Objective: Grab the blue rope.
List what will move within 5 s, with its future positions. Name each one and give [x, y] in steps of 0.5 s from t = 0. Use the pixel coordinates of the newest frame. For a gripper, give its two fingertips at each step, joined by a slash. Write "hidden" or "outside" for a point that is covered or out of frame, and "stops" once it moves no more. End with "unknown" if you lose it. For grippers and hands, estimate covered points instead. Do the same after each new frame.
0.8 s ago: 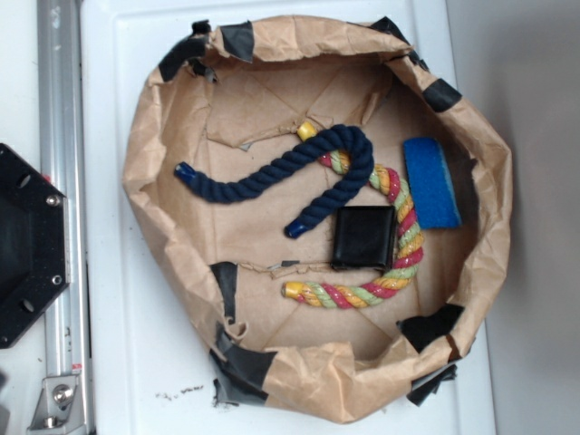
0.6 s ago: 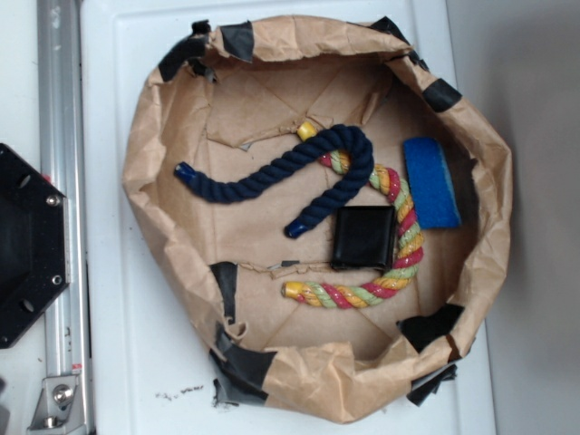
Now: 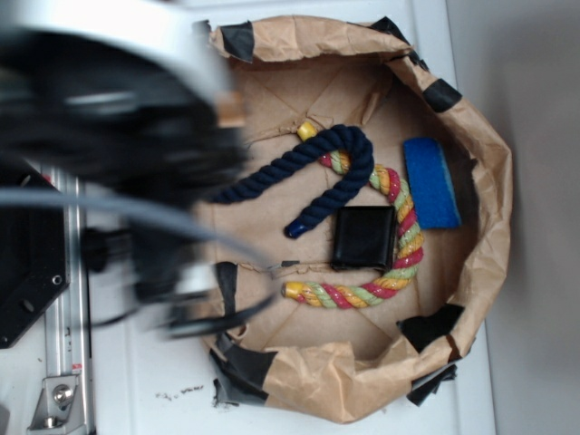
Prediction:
dark blue rope: [290, 177] [290, 177] [291, 177] [329, 178] [333, 180] [333, 183] [333, 183] [333, 183] [337, 183] [342, 182] [341, 179]
multicolored rope: [366, 230] [366, 230] [367, 230] [400, 226] [405, 227] stops
black square box: [363, 237] [364, 237] [366, 236] [399, 231] [402, 230] [402, 230] [402, 230] [402, 230] [406, 231] stops
blue sponge: [431, 183] [431, 183] [431, 183] [450, 176] stops
black robot gripper: [186, 122]/[177, 204] [305, 134]/[296, 200] [313, 150]/[301, 205] [368, 150]/[358, 202] [370, 163]/[366, 181] [335, 141]/[331, 169] [327, 144]/[318, 201] [341, 143]/[330, 206] [377, 143]/[367, 198] [394, 156]/[388, 191] [391, 163]/[387, 181]

